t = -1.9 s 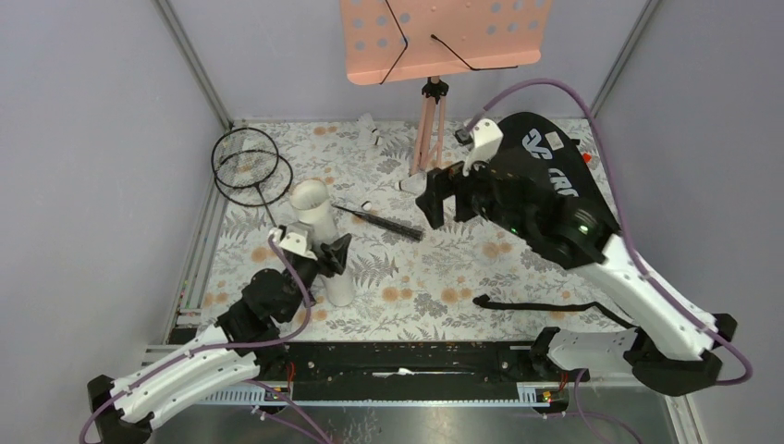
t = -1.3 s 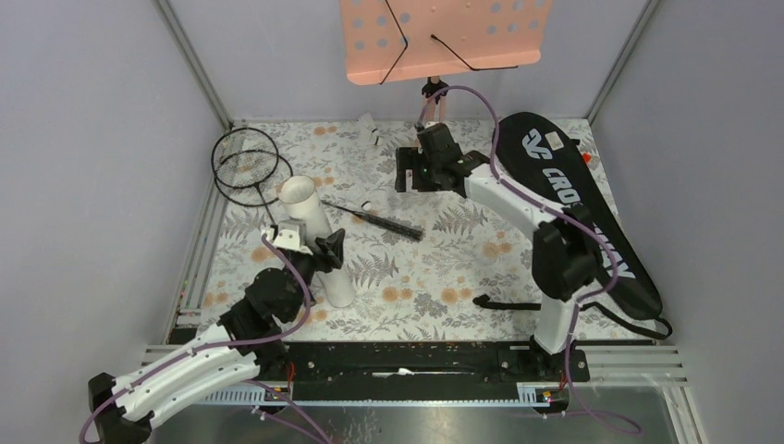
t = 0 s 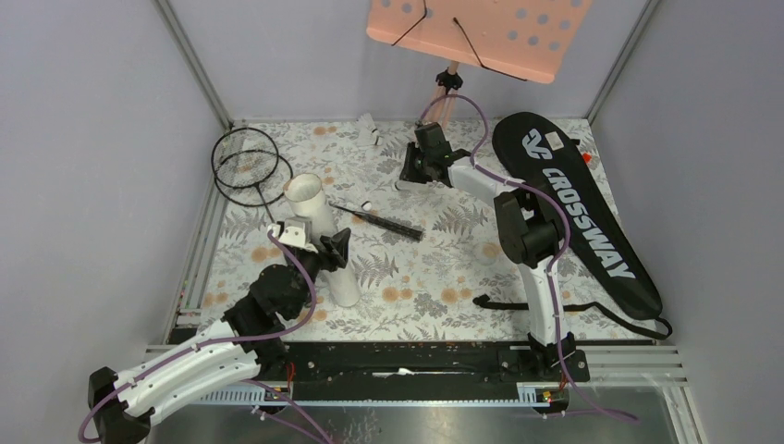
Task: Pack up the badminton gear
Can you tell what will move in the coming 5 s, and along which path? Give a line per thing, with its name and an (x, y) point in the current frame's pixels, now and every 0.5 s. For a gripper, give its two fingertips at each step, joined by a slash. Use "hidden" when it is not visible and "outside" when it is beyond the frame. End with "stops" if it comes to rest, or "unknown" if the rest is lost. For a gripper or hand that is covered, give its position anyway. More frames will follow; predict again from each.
white shuttlecock tube: (322, 240) (322, 242) (321, 243) (352, 248) (383, 254) (390, 255) (390, 256) (387, 256) (379, 254) (323, 241) (301, 239)
pink music stand: (472, 59) (502, 71) (529, 81) stops
white shuttlecock: (405, 185) (411, 184) (418, 182) (431, 200) (445, 219) (436, 226) hidden hidden (416, 223) hidden hidden
robot's left gripper: (327, 225)/(349, 230) (327, 225)/(349, 230) (326, 227)/(348, 232) (369, 234)/(386, 251) (403, 246)/(412, 268) (407, 248)/(415, 272) (408, 250)/(416, 274) (405, 249)/(413, 273) (398, 245)/(409, 268) (322, 220)/(346, 225) (299, 224)/(323, 224)
robot's right gripper: (402, 178)/(406, 178) (411, 178)/(411, 178) (415, 175)/(415, 175) (440, 150)/(440, 150) (464, 211)/(464, 211) (440, 234)/(440, 234) (428, 241)/(428, 241) (410, 246)/(410, 244) (435, 238)/(445, 191) (411, 154)/(445, 136) (365, 157)/(394, 154)

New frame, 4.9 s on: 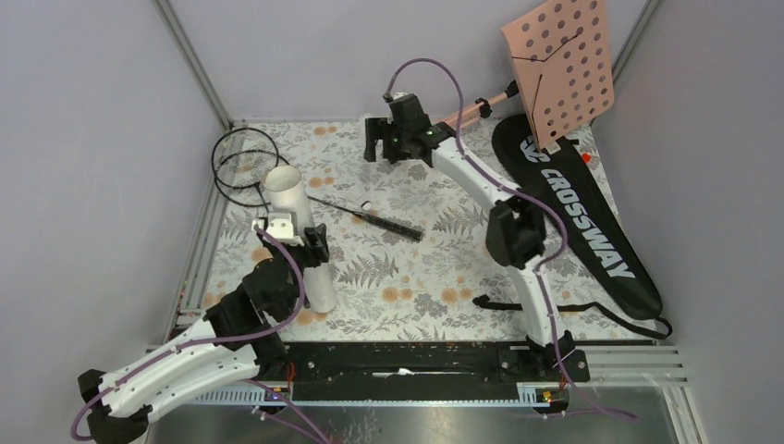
white shuttlecock tube: (301, 239) (298, 241) (293, 243) (293, 246) (300, 248) (303, 249) (304, 249) (312, 250) (345, 249) (366, 247) (369, 244)
white shuttlecock: (372, 209) (372, 209) (374, 210) (380, 213) (385, 215) (389, 216) (396, 217) (405, 202) (392, 162) (380, 145) (372, 164)
robot's left gripper: (299, 224)/(323, 224) (299, 224)/(324, 224) (290, 229)/(314, 228) (291, 230)/(315, 229) (300, 233)/(324, 234) (301, 233)/(325, 234) (303, 233)/(326, 235) (309, 233)/(333, 236) (348, 235)/(368, 247) (377, 234)/(395, 250) (378, 228)/(396, 245)
robot's right gripper: (366, 157)/(395, 155) (344, 179)/(370, 182) (352, 180)/(370, 185) (365, 187)/(365, 187) (362, 158)/(374, 160) (362, 190)/(379, 191) (378, 200)/(378, 200) (386, 177)/(386, 177) (390, 135)/(390, 135) (383, 131)/(383, 131) (380, 146)/(380, 146)

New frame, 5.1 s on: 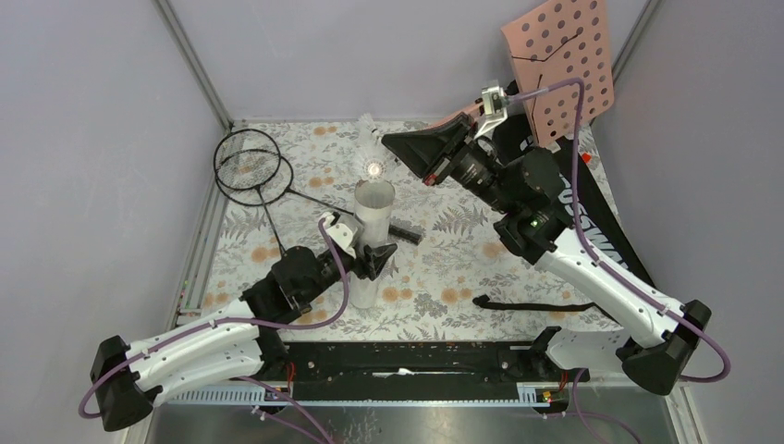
white shuttlecock tube: (369, 243) (370, 240) (370, 238) (374, 241) (382, 246) (386, 249) (380, 241) (361, 214) (370, 211) (379, 217) (384, 230)
white shuttlecock: (372, 164) (374, 180) (375, 203) (381, 216) (396, 226) (401, 232) (399, 234) hidden hidden hidden hidden
robot's left gripper: (379, 228)/(396, 244) (380, 222)/(398, 239) (384, 226)/(400, 246) (386, 230)/(401, 251) (393, 238)/(406, 260) (396, 245)/(407, 268) (393, 240)/(406, 262) (369, 200)/(391, 210) (381, 199)/(402, 202) (387, 201)/(406, 202) (385, 200)/(417, 205)
robot's right gripper: (383, 136)/(383, 136) (382, 153)/(382, 153) (383, 178)/(384, 176) (390, 195)/(412, 165) (398, 209)/(421, 175) (395, 229)/(415, 192) (416, 217)/(441, 176) (434, 234)/(463, 205) (377, 242)/(400, 216) (365, 239)/(387, 213) (367, 237)/(388, 212)

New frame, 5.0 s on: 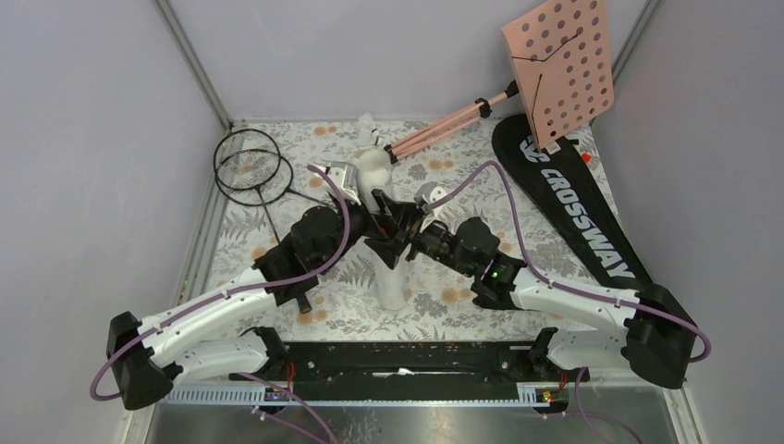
white shuttlecock tube: (383, 228) (388, 244) (396, 254) (396, 250) (410, 241) (435, 233) (444, 220) (451, 216) stops
robot's left gripper: (385, 200)/(416, 205) (389, 199)/(416, 206) (393, 208)/(410, 213) (388, 205)/(406, 210) (377, 196)/(410, 204) (374, 164)/(394, 163) (344, 130)/(371, 126) (347, 104)/(369, 93) (352, 128)/(365, 111) (363, 135)/(370, 126) (364, 133)/(368, 128)
robot's right gripper: (366, 237)/(387, 212) (367, 239)/(388, 212) (369, 253)/(387, 226) (372, 268)/(384, 249) (396, 253)/(410, 237) (424, 239)/(443, 225) (431, 222)/(452, 212) (443, 216)/(465, 207) stops

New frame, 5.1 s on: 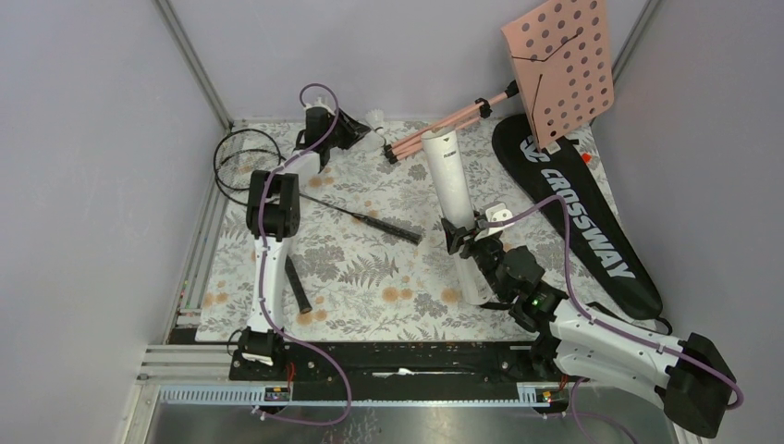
white shuttlecock tube: (457, 216) (456, 217) (451, 217) (446, 222) (439, 230) (435, 235) (435, 235) (436, 237) (436, 238) (435, 237) (442, 230)
white shuttlecock: (375, 141) (377, 142) (377, 141) (381, 144) (389, 151) (393, 161) (391, 178) (390, 189) (391, 193) (391, 193) (403, 180)
robot's left gripper: (364, 133)/(368, 128) (372, 129)/(377, 123) (380, 135)/(380, 135) (364, 75)/(364, 75) (361, 98)/(361, 98) (382, 162)/(382, 162) (375, 177)/(375, 177) (394, 200)/(394, 200) (402, 194)/(404, 210) (386, 173)/(392, 225) (367, 147)/(394, 187)
robot's right gripper: (444, 217)/(466, 208) (443, 218)/(465, 209) (443, 218)/(465, 209) (427, 220)/(447, 207) (417, 220)/(436, 203) (418, 232)/(435, 212) stops

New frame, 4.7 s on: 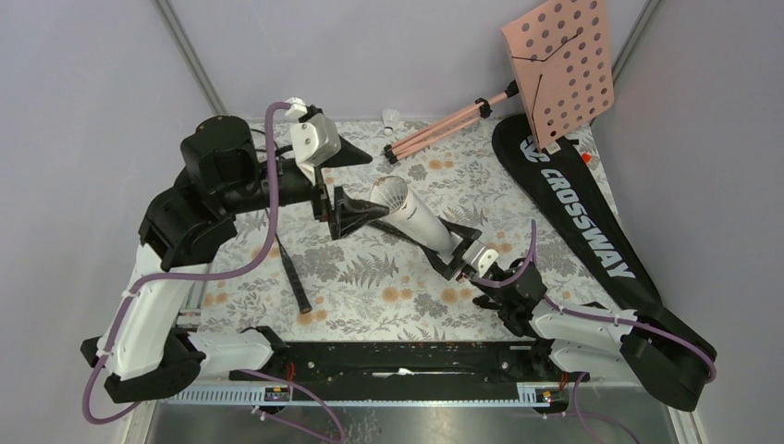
white shuttlecock tube: (435, 237) (448, 223) (461, 214) (465, 213) (468, 212) (466, 207) (455, 196) (422, 191) (402, 192) (375, 186) (331, 182)
white shuttlecock: (391, 193) (416, 167) (437, 150) (444, 148) (448, 148) (450, 140) hidden hidden hidden hidden hidden
robot's left gripper: (373, 157)/(389, 207) (346, 120)/(381, 144) (362, 110)/(390, 109) (372, 114)/(396, 105) (371, 124)/(387, 107) (376, 125)/(392, 108) (360, 90)/(376, 101) (399, 161)/(416, 183) (396, 168)/(413, 181) (367, 164)/(382, 168) (291, 165)/(309, 161)
robot's right gripper: (415, 236)/(432, 215) (428, 224)/(448, 207) (444, 215)/(466, 202) (446, 213)/(469, 200) (450, 213)/(473, 201) (455, 214)/(479, 202) (441, 201)/(464, 189) (407, 202)/(425, 187) (388, 205)/(405, 189) (371, 197)/(400, 173) (376, 139)/(407, 137)

